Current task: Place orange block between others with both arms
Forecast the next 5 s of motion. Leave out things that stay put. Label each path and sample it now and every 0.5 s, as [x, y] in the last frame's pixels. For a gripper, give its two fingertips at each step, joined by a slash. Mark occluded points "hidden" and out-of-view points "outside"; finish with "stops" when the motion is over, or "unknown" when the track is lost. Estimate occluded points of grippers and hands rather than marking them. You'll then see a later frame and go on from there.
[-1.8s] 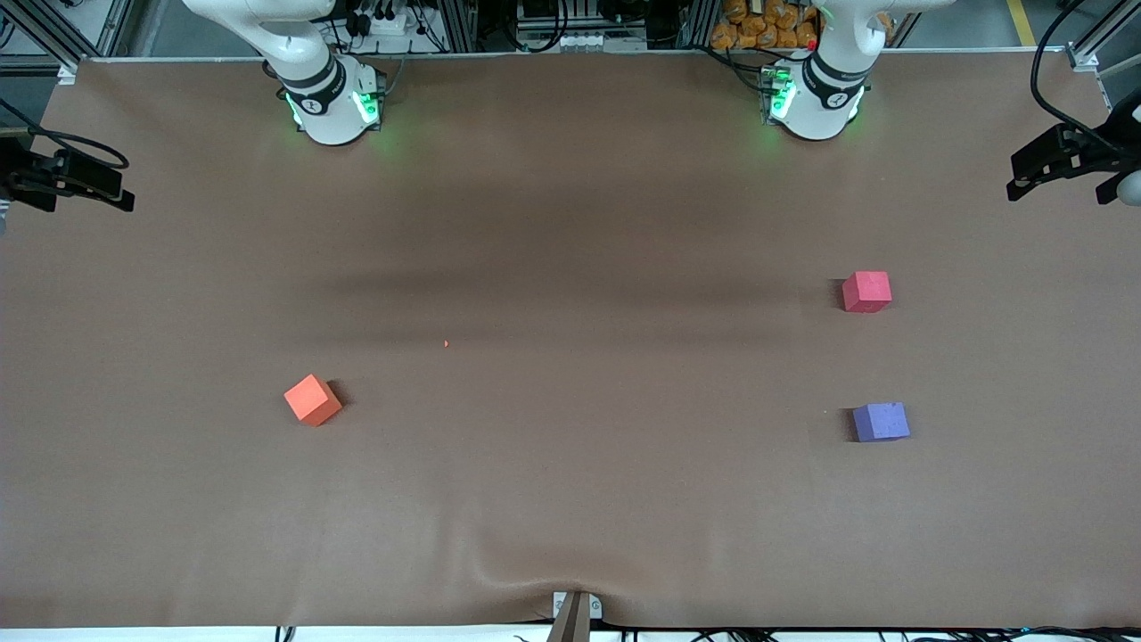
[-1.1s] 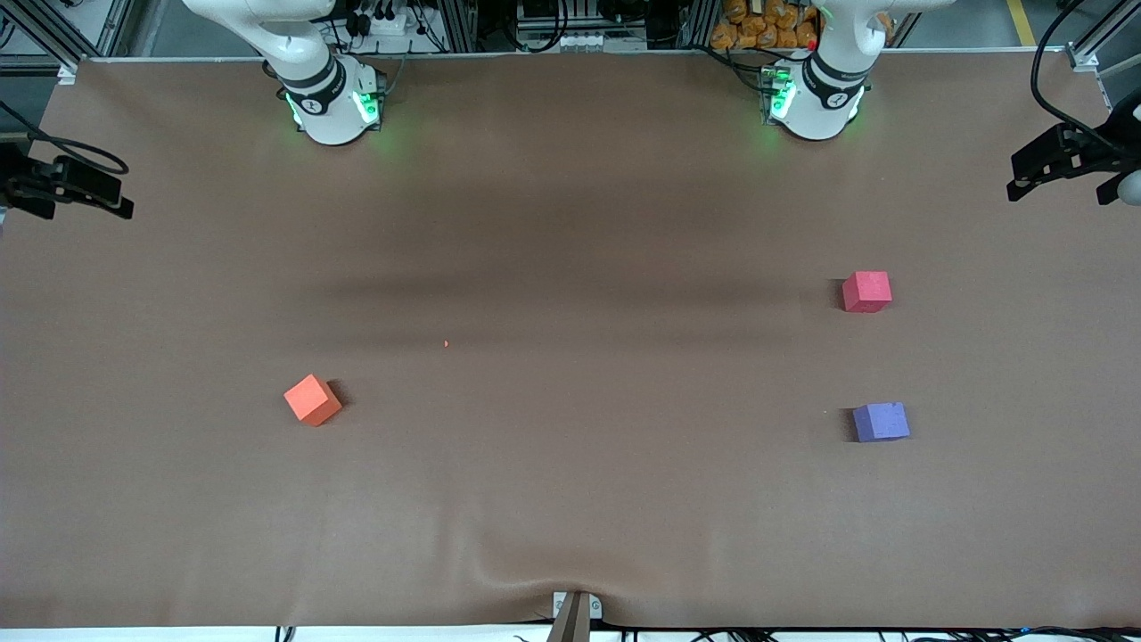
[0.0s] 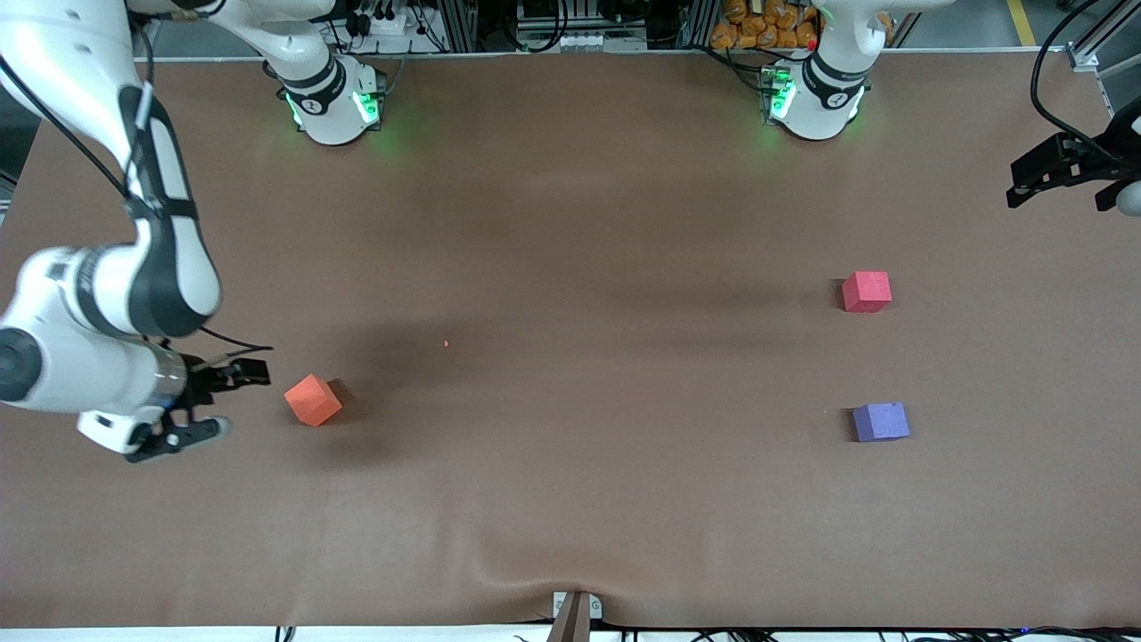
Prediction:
orange block: [312, 399] [312, 399] [312, 399] [312, 399] [312, 399] [355, 409] [462, 379] [554, 333] [590, 319] [611, 320] [613, 323]
robot's left gripper: [1013, 201]/[1095, 203] [1013, 204]/[1094, 206] [1011, 206]/[1092, 208] [1008, 208]/[1088, 209] [1005, 208]/[1085, 210] [1004, 208]/[1084, 210] [1003, 208]/[1082, 210] [1000, 210]/[1079, 212] [988, 228]/[1064, 231] [968, 249]/[1043, 253] [925, 267]/[996, 276]
robot's right gripper: [213, 398]/[266, 380] [268, 412]/[313, 389] [289, 421]/[329, 396] [293, 419]/[331, 393] [296, 412]/[324, 390] [328, 420]/[350, 404] [447, 386]/[471, 375] [549, 319]/[575, 315] [588, 303]/[614, 300] [598, 307]/[627, 306] [569, 319]/[617, 317]

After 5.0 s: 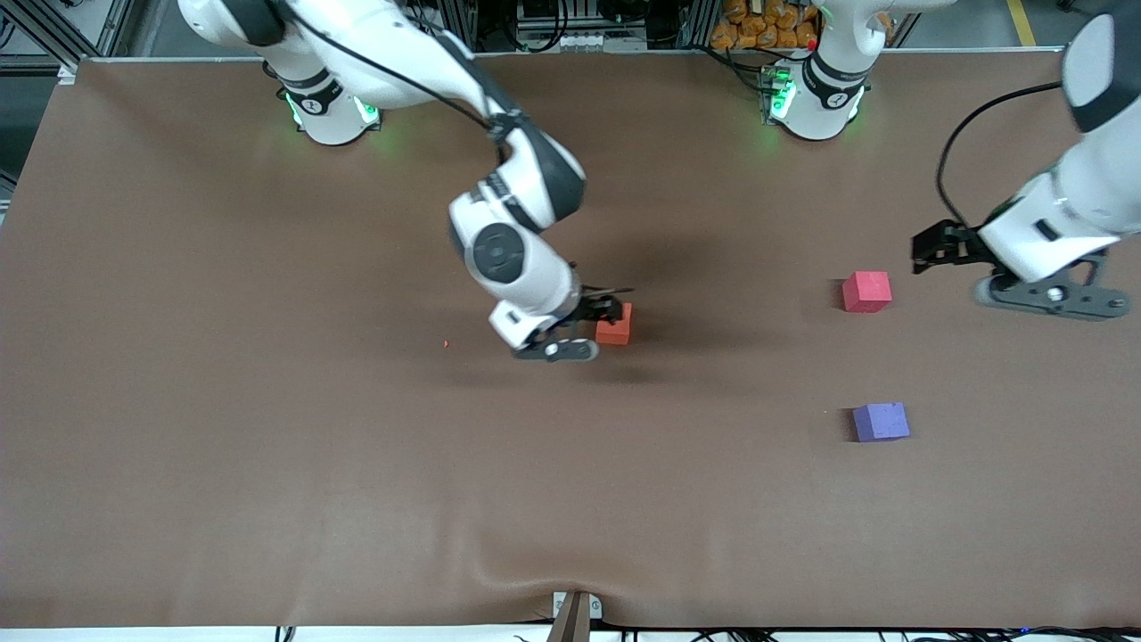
orange block: [613, 323] [613, 323] hidden hidden hidden [617, 326] [658, 335] [761, 347] [863, 358] [873, 359] [873, 358]
robot's left gripper: [919, 268]/[991, 277] [777, 270]/[841, 281] [657, 280]/[714, 284] [607, 303]/[657, 304] [591, 313]/[638, 315] [595, 315]/[631, 317] [639, 333]/[666, 331] [810, 352]/[839, 345] [872, 355]/[899, 350] [862, 352]/[887, 347] [862, 353]/[887, 350]
robot's right gripper: [563, 321]/[611, 319] [387, 337]/[445, 341] [203, 301]/[267, 308] [83, 262]/[154, 269] [82, 258]/[154, 263] [105, 273]/[173, 278] [112, 272]/[178, 277] [103, 248]/[168, 252] [84, 245]/[152, 250] stops

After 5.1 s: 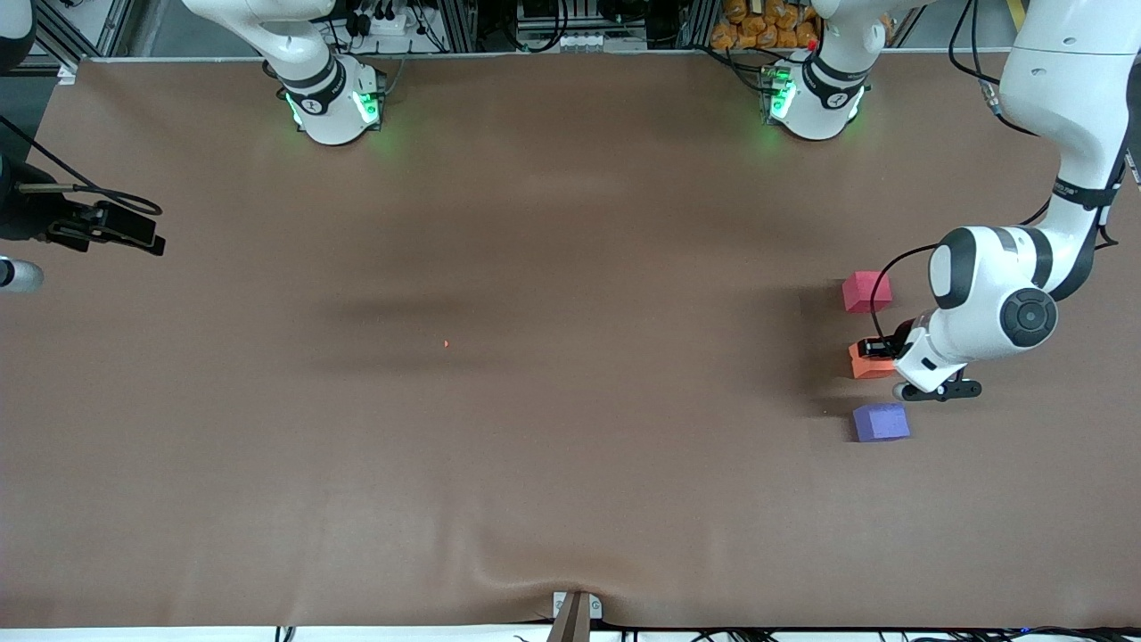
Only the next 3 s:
robot's left gripper: [864, 353]/[890, 351] [863, 359]/[909, 355] [937, 375]/[996, 369] [1018, 299]/[1093, 289] [1029, 241]/[1109, 231] [1020, 225]/[1101, 216] [1029, 209]/[1110, 199]
robot's right gripper: [92, 245]/[161, 248] [95, 245]/[164, 248] [95, 245]/[164, 248] [95, 245]/[164, 248] [94, 236]/[163, 239] [95, 224]/[164, 227] [84, 220]/[154, 223]

